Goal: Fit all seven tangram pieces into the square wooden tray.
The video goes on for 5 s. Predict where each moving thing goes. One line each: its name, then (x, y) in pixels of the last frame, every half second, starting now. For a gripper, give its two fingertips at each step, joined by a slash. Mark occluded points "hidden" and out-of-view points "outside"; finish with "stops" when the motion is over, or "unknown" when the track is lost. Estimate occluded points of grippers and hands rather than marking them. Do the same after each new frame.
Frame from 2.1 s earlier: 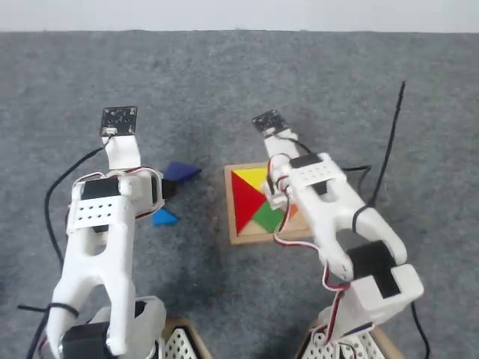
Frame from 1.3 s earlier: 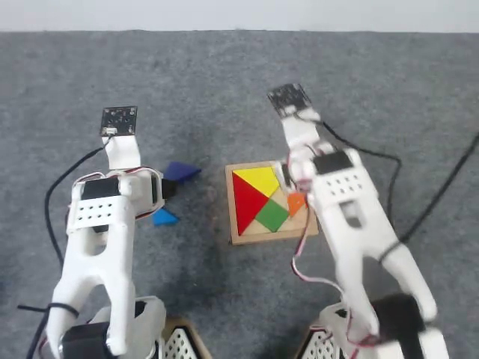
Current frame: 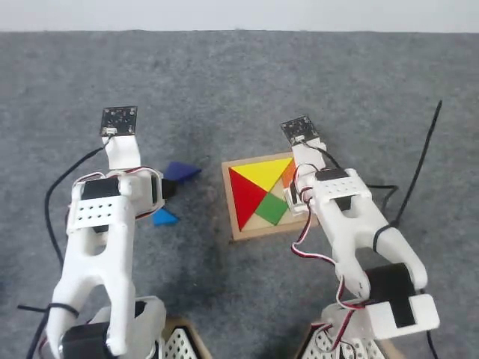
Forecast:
small tan triangle: hidden hidden hidden hidden (148, 189) (152, 189) (156, 188) (156, 182) hidden hidden hidden
left gripper: (135, 196)/(174, 190) (133, 193)/(172, 194) (131, 189)/(170, 197) (133, 185)/(168, 196) (134, 181)/(167, 196) (139, 176)/(159, 200) (145, 171)/(150, 204) (150, 171)/(152, 196) (177, 172)/(178, 192) (218, 172)/(220, 191) (241, 173)/(248, 188)
right gripper: (301, 197)/(310, 194) (333, 225)/(342, 224) (359, 247)/(368, 248) (359, 250)/(368, 250) (359, 252)/(368, 252) (359, 253)/(368, 252) (359, 253)/(368, 252) (359, 253)/(368, 252) (361, 253)/(370, 253) (365, 253)/(374, 253) (366, 254)/(375, 254)

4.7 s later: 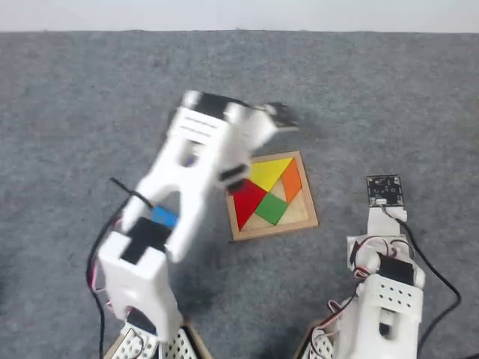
green square: (271, 209) (271, 209) (271, 209) (271, 209) (271, 209) (271, 209) (271, 209) (271, 209) (271, 209) (272, 213) (273, 218)
orange parallelogram: (291, 180) (291, 180) (291, 180) (291, 180) (291, 180) (291, 180) (291, 180) (291, 180) (291, 180) (292, 184) (293, 190)
small tan triangle: hidden hidden (264, 179) (264, 180) (264, 181) (266, 183) (270, 187) (274, 190) (277, 191) (278, 194) (279, 206)
left gripper: (234, 172)/(237, 191) (246, 174)/(256, 186) (258, 175)/(275, 182) (250, 176)/(264, 181) (243, 176)/(254, 180) (242, 178)/(250, 181) (251, 181)/(259, 185) (260, 184)/(267, 189) (257, 181)/(264, 185) (251, 184)/(258, 189) (257, 204)/(264, 209)

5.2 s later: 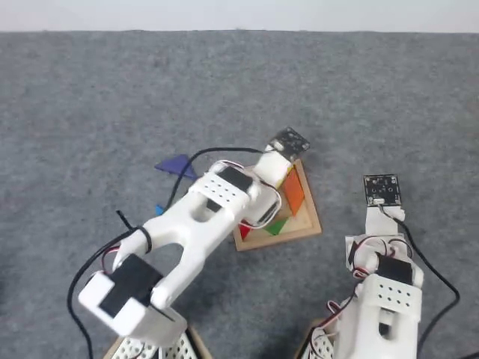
small tan triangle: (279, 212) (278, 219) hidden hidden hidden (269, 214) (273, 211) (278, 205) (279, 202) stops
left gripper: (261, 211)/(268, 216) (248, 191)/(255, 197) (263, 218)/(270, 224) (272, 220)/(278, 225) (265, 213)/(272, 218) (252, 210)/(259, 215) (253, 217)/(260, 222) (261, 215)/(268, 221) (264, 208)/(271, 213) (267, 200)/(274, 206) (250, 195)/(258, 200)

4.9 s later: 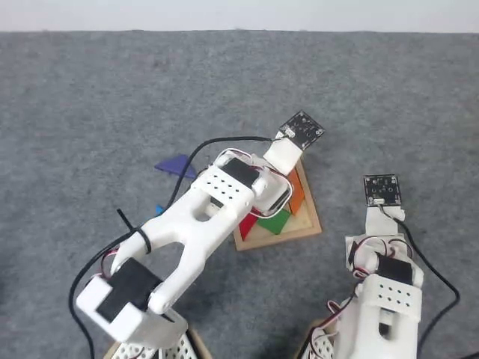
left gripper: (267, 199)/(274, 204) (181, 179)/(196, 182) (161, 185)/(183, 191) (145, 207)/(175, 213) (141, 220)/(179, 223) (147, 220)/(184, 223) (154, 219)/(193, 221) (155, 213)/(189, 216) (155, 212)/(181, 215) (156, 218)/(184, 222) (157, 213)/(185, 217)

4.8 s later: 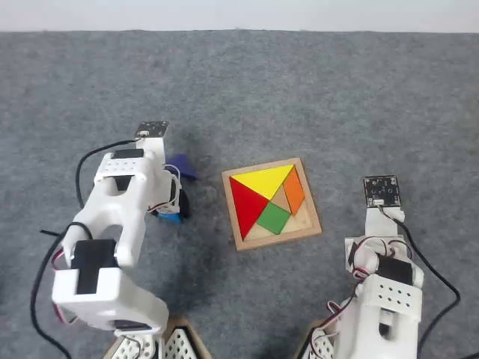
small blue triangle: (171, 214) (170, 217) (168, 221) (168, 223) (169, 222) (171, 220) (171, 216) (171, 214) (170, 214) (168, 214) (183, 216)
left gripper: (156, 215)/(186, 218) (159, 211)/(183, 214) (160, 209)/(179, 212) (156, 224)/(183, 228) (156, 226)/(185, 232) (159, 222)/(183, 227) (165, 213)/(185, 216) (171, 205)/(191, 209) (168, 207)/(186, 211) (164, 208)/(182, 213) (180, 211)/(196, 218)

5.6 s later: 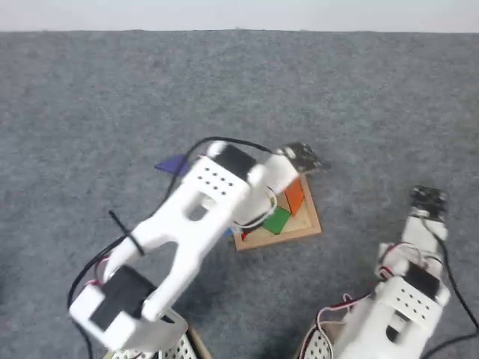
square wooden tray: (271, 203) (271, 203) (271, 203) (271, 203) (271, 203) (271, 203) (271, 203) (271, 203) (271, 203) (265, 202) (257, 200)
large red triangle: (248, 206) hidden hidden (248, 206) hidden hidden (248, 206) (248, 206) (248, 206) (242, 202) (234, 197)
green square: (273, 218) hidden hidden (273, 218) (273, 218) (273, 218) (273, 218) (273, 218) (273, 218) (267, 217) (257, 215)
orange parallelogram: (293, 190) (293, 190) (293, 190) (293, 190) (293, 190) (293, 190) (293, 190) (293, 190) (293, 190) (289, 190) (283, 190)
small tan triangle: (281, 200) hidden hidden (281, 200) (281, 200) (281, 200) (281, 200) (281, 200) (281, 200) (276, 199) (269, 197)
small blue triangle: (228, 224) (249, 235) (250, 234) (253, 233) (256, 232) (258, 232) (259, 232) (259, 232) (259, 232) (251, 229) (239, 224)
left gripper: (233, 216)/(247, 230) (251, 227)/(257, 245) (251, 227)/(257, 245) (245, 206)/(251, 221) (244, 215)/(248, 230) (242, 224)/(245, 239) (219, 219)/(222, 231) (193, 204)/(202, 211) (165, 191)/(180, 191) (150, 190)/(165, 187) (150, 190)/(165, 187)
right gripper: (394, 261)/(403, 263) (406, 268)/(415, 271) (404, 266)/(413, 269) (404, 266)/(413, 269) (404, 266)/(413, 269) (403, 266)/(412, 268) (403, 266)/(412, 268) (395, 239)/(404, 241) (357, 212)/(366, 212) (303, 214)/(312, 211) (290, 218)/(299, 214)

